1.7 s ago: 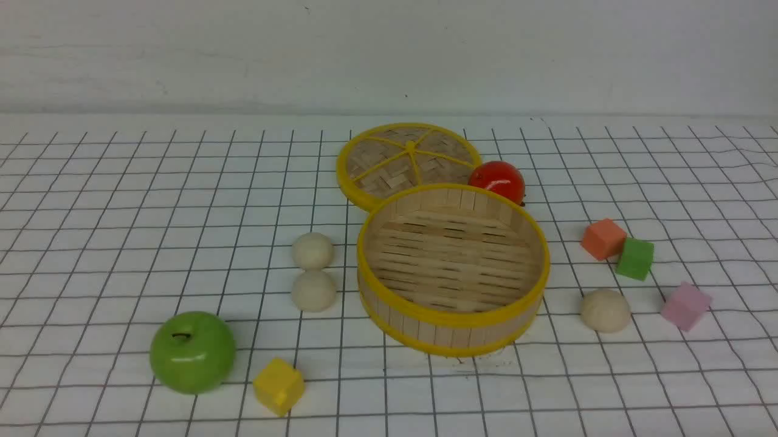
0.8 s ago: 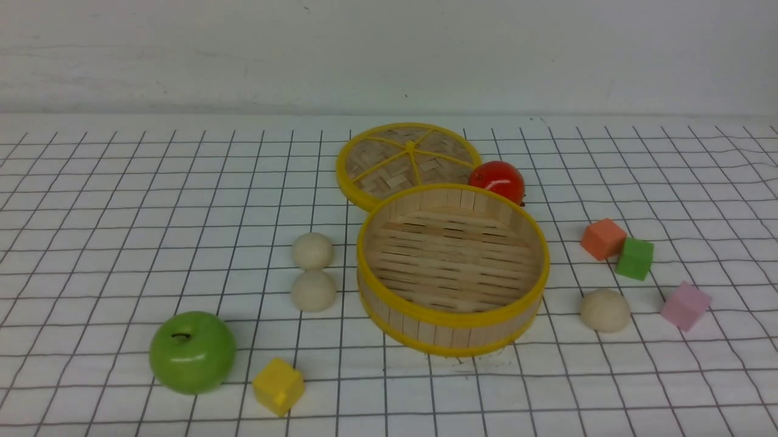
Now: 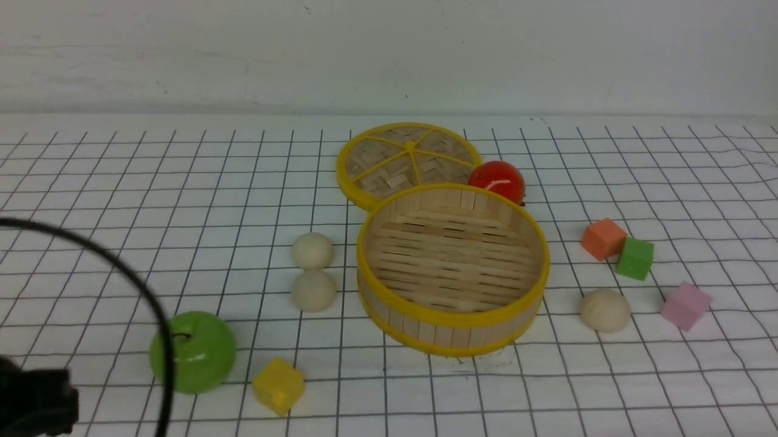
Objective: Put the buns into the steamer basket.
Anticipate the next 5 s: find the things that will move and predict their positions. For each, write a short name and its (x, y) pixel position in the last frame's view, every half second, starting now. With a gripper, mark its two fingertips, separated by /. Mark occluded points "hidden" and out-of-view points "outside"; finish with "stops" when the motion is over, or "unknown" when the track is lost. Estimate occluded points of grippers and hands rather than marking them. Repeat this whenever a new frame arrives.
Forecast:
white bun: (314, 291) (314, 291) (314, 291) (314, 291) (314, 291) (355, 293) (395, 295) (436, 296) stops
robot's left gripper: (54, 411)/(54, 411) (284, 300)/(284, 300) (301, 279)/(329, 285) (298, 267)/(325, 271) (302, 282)/(327, 286) (313, 280)/(316, 281) (390, 237)/(390, 237) (427, 287)/(442, 293) (332, 207)/(363, 211) (298, 233)/(324, 234) (300, 236)/(324, 240)

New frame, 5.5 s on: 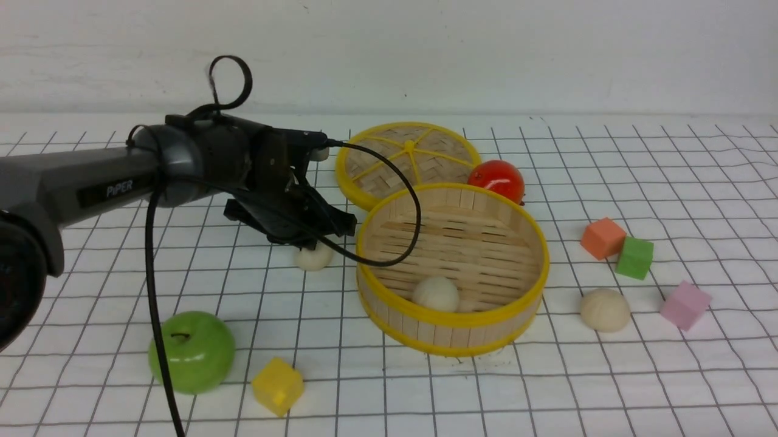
white bun: (312, 251) (404, 198) (410, 239) stops
white bun: (605, 310) (605, 310) (605, 310) (605, 310) (605, 310) (605, 310) (605, 310) (605, 310) (596, 293) (571, 250) (523, 246)
robot's left gripper: (311, 242)/(313, 242) (393, 182)/(393, 182) (399, 224)/(428, 232) (346, 106)/(350, 107) (127, 263)/(127, 263) (124, 392)/(124, 392) stops
robot's right gripper: outside outside outside outside outside (731, 347)/(733, 347) (617, 295)/(620, 295) (601, 291)/(627, 290) (587, 293)/(612, 294) (596, 253)/(599, 253) (482, 229)/(492, 230)

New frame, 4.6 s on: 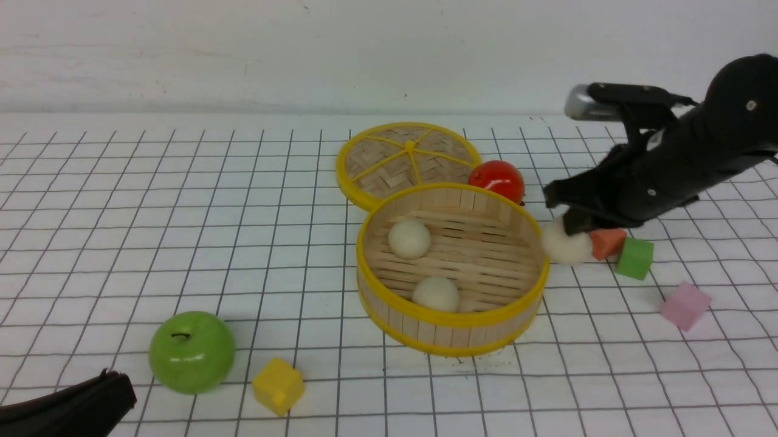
white bun: (566, 242) (512, 247) (479, 250) stops
robot's left gripper: (121, 389)/(124, 390) (121, 389)/(124, 390) (120, 388)/(125, 391) (119, 388)/(126, 391) (118, 388)/(127, 392) (117, 388)/(127, 392) (117, 387)/(128, 392) (59, 378)/(67, 380) outside stops
robot's right gripper: (565, 223)/(568, 223) (474, 234)/(495, 235) (539, 215)/(574, 212) (776, 377)/(776, 377) outside outside stops

